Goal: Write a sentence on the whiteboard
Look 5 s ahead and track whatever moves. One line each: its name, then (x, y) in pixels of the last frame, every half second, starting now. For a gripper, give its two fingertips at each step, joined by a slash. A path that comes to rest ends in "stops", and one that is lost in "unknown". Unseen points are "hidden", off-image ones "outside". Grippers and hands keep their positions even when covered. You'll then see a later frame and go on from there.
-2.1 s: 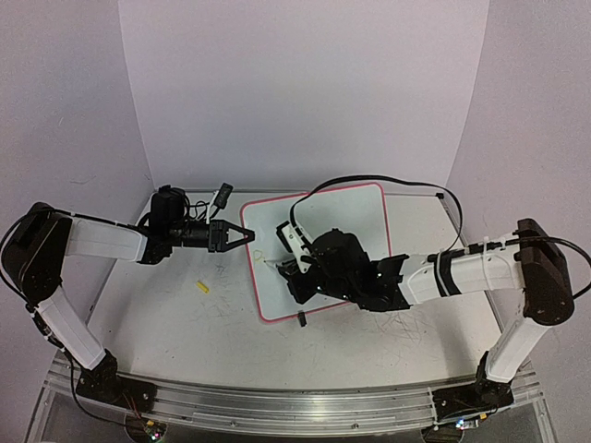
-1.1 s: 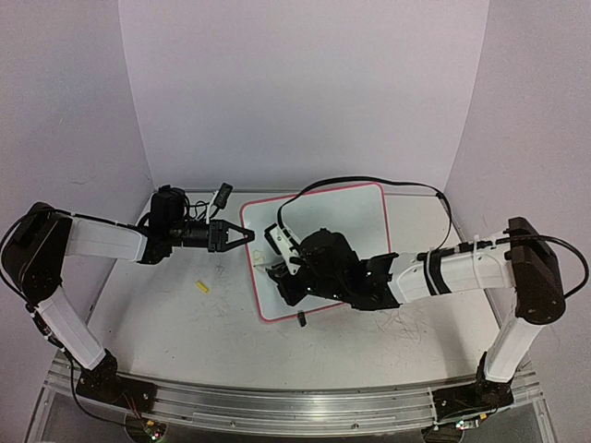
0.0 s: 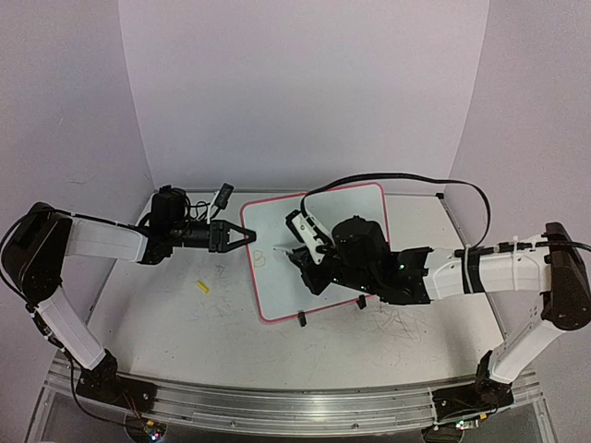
white marker with yellow ink: (293, 253) (291, 257) (289, 262) (286, 264) (286, 263) (286, 262) (286, 260) (284, 260) (283, 260) (284, 263) (285, 268)
right gripper: (286, 254)/(289, 250) (285, 258)/(288, 255) (283, 263)/(286, 260) (281, 264)/(283, 261) (280, 264)/(283, 261) (280, 263)/(283, 259) (279, 261)/(282, 257) (278, 261)/(280, 257) (277, 262)/(279, 258) (278, 265)/(280, 261) (278, 270)/(281, 266)

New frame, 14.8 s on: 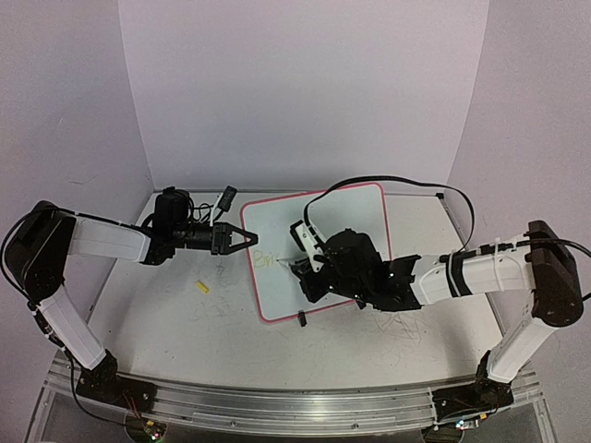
white marker with yellow ink: (295, 264) (295, 261) (296, 258) (299, 264) (299, 276) (297, 274) (307, 256) (307, 256) (306, 258) (302, 255) (299, 252)
right gripper: (288, 266)/(291, 262) (289, 262)/(291, 259) (289, 259)/(292, 256) (292, 265)/(295, 261) (293, 277)/(296, 273) (290, 276)/(293, 272) (301, 257)/(304, 253) (301, 258)/(304, 254) (299, 259)/(302, 255) (296, 255)/(299, 252) (293, 253)/(295, 249)

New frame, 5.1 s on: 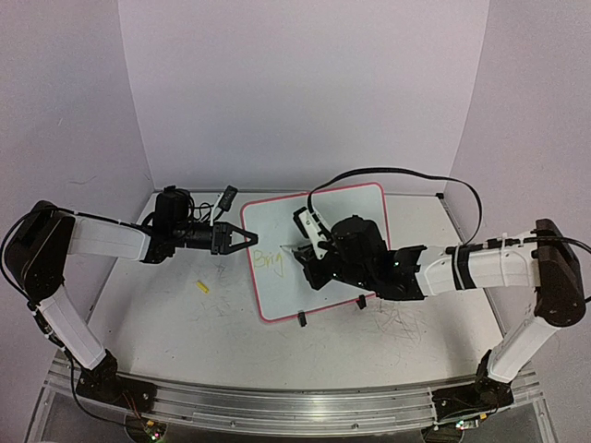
white marker with yellow ink: (298, 251) (299, 255) (299, 265) (299, 265) (300, 261) (302, 258) (304, 260) (305, 260) (312, 249) (309, 248) (307, 248)
right gripper: (292, 252)/(295, 248) (293, 256)/(295, 252) (293, 266)/(295, 262) (293, 266)/(296, 262) (294, 262)/(297, 258) (295, 259)/(298, 256) (297, 261)/(300, 258) (299, 261)/(302, 257) (305, 250)/(308, 246) (302, 249)/(305, 245) (300, 249)/(303, 246)

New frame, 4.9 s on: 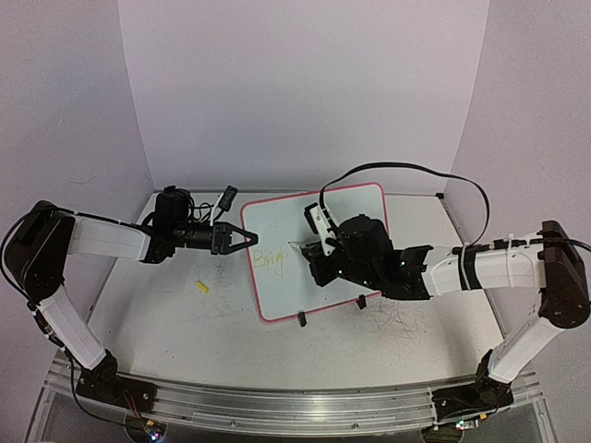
white marker with yellow ink: (307, 248) (307, 249) (307, 258) (311, 262) (308, 257) (303, 256) (303, 255) (315, 251) (326, 244) (326, 251) (323, 257)
left gripper: (258, 236)/(258, 241) (258, 236)/(258, 241) (258, 236)/(258, 241) (258, 236)/(258, 241) (258, 236)/(258, 241) (258, 236)/(258, 241) (258, 236)/(258, 241) (258, 236)/(258, 241) (257, 236)/(257, 241) (253, 228)/(253, 233) (254, 221)/(254, 225)
right gripper: (300, 249)/(303, 246) (300, 250)/(303, 246) (300, 258)/(303, 255) (304, 263)/(307, 260) (302, 258)/(304, 255) (297, 257)/(300, 253) (297, 256)/(300, 252) (310, 252)/(312, 248) (320, 245)/(323, 241) (320, 251)/(323, 248) (316, 258)/(319, 255)

